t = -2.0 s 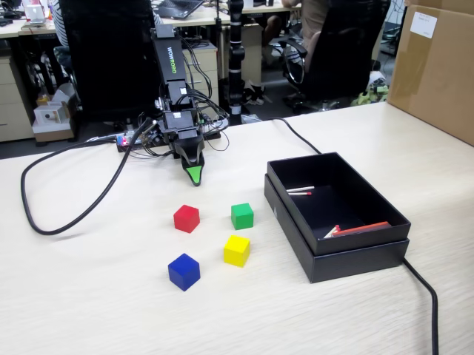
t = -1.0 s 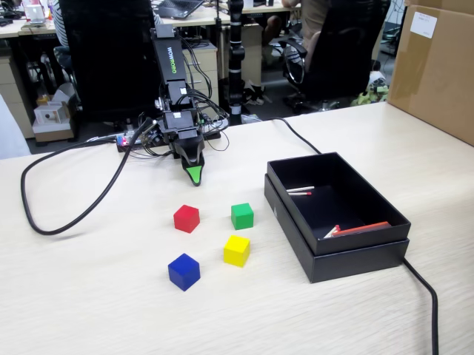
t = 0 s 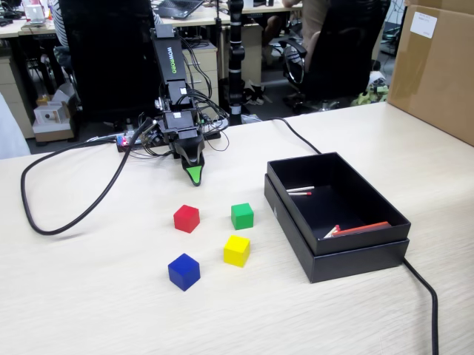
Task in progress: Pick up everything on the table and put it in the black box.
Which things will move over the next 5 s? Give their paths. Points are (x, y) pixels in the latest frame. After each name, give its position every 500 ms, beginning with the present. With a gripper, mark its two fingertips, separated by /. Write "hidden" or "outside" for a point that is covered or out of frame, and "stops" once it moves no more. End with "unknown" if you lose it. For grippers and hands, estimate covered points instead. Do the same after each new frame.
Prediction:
red cube: (187, 219) (187, 219) (187, 219) (187, 219) (187, 219) (187, 219) (187, 219) (187, 219) (215, 191) (277, 144) (305, 185)
black robot gripper: (197, 185)/(193, 164) (197, 185)/(193, 164) (197, 185)/(193, 164) (197, 185)/(193, 164) (197, 185)/(193, 164) (195, 186)/(192, 168) (187, 190)/(184, 188) (181, 199)/(179, 211) (209, 192)/(213, 203) (268, 150)/(282, 153) (296, 183)/(312, 189)

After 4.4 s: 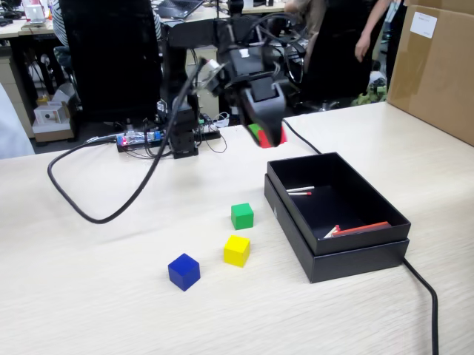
red cube: (272, 135) (299, 177) (316, 202) stops
blue cube: (184, 271) (184, 271) (184, 271) (184, 271) (184, 271) (220, 241) (265, 202) (310, 163) (306, 196) (304, 210) (304, 210)
black robot gripper: (262, 143)/(276, 146) (290, 176)/(306, 182) (287, 204)/(303, 212) (236, 223)/(251, 234) (185, 243)/(199, 257) (212, 223)/(227, 235) (258, 193)/(276, 203) (304, 163)/(324, 170) (300, 192)/(316, 203) (288, 186)/(308, 190) (244, 184)/(267, 182)

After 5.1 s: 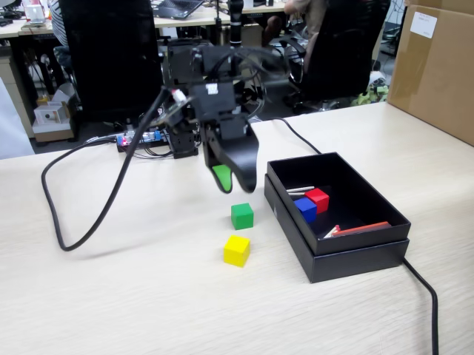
yellow cube: (237, 251) (237, 251) (248, 213) (273, 186) (310, 180) (306, 190) (304, 194) stops
green cube: (242, 216) (242, 216) (242, 216) (242, 216) (242, 216) (242, 216) (241, 215) (240, 213) (258, 204) (291, 192) (317, 183)
black robot gripper: (227, 192)/(250, 192) (224, 237)/(251, 250) (238, 207)/(261, 219) (266, 185)/(286, 195) (301, 174)/(321, 180) (286, 161)/(309, 159) (267, 171)/(286, 173) (245, 198)/(256, 211) (255, 201)/(266, 216) (285, 189)/(301, 200) (309, 180)/(331, 186)

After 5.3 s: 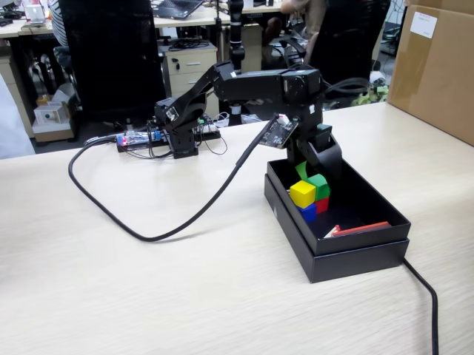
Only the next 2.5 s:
black robot gripper: (307, 180)/(338, 182) (257, 129)/(284, 114) (206, 158)/(211, 146) (203, 168)/(208, 153) (201, 178)/(205, 160) (199, 184)/(203, 164)

